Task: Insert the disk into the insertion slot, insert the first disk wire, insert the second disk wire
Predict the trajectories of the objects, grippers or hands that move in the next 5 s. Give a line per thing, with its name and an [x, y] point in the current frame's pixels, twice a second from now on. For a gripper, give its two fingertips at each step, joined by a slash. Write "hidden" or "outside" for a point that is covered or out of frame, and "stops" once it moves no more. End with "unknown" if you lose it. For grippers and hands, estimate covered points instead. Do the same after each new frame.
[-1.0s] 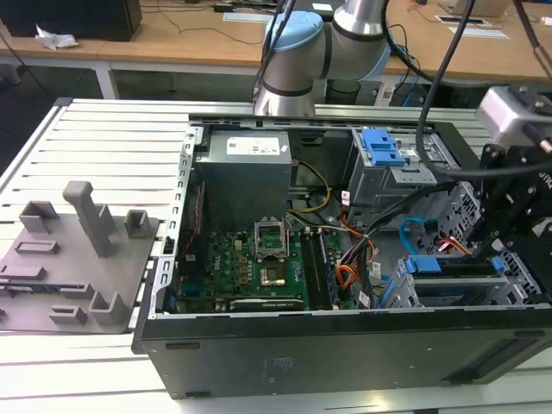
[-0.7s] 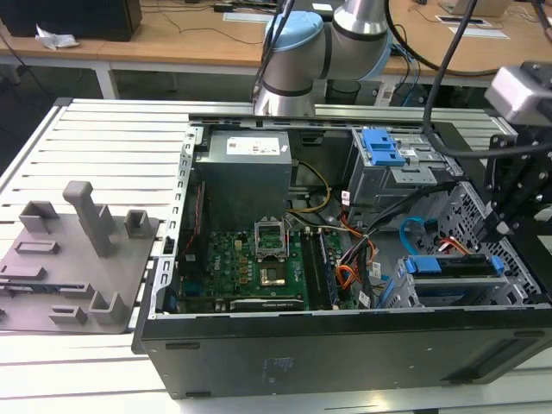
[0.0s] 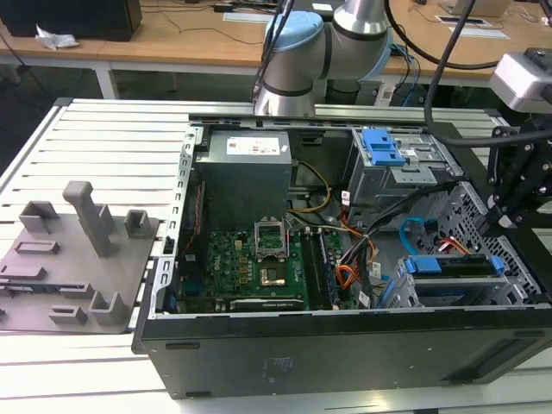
gripper: [487, 226]/[487, 226] [475, 226]/[475, 227] [474, 226]/[475, 227] [474, 226]/[474, 227] [468, 218]/[477, 232] [452, 208]/[460, 222] [434, 209]/[442, 222] [425, 214]/[434, 227] [427, 220]/[430, 225] [427, 221]/[430, 225] [436, 221]/[439, 225]

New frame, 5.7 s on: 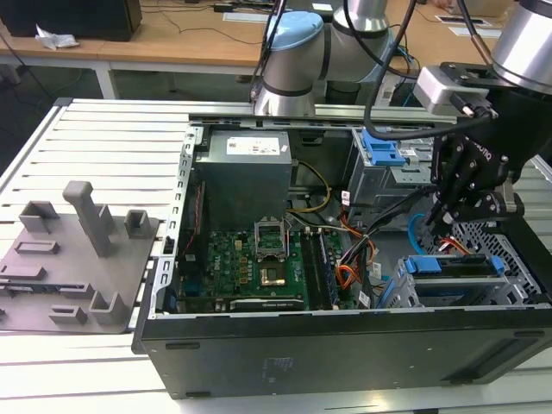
blue SATA disk cable: [418, 232] [419, 233] [421, 234] [423, 237] [426, 237] [428, 237] [431, 236] [432, 236] stops
gripper: [436, 221]/[439, 225] [437, 222]/[439, 227] [441, 231]/[443, 235] [443, 237]/[445, 241] [450, 240]/[452, 244] [455, 244]/[457, 249] [457, 246]/[459, 250] [456, 249]/[459, 254] [455, 249]/[459, 256] [459, 242]/[465, 252] [469, 233]/[471, 236]

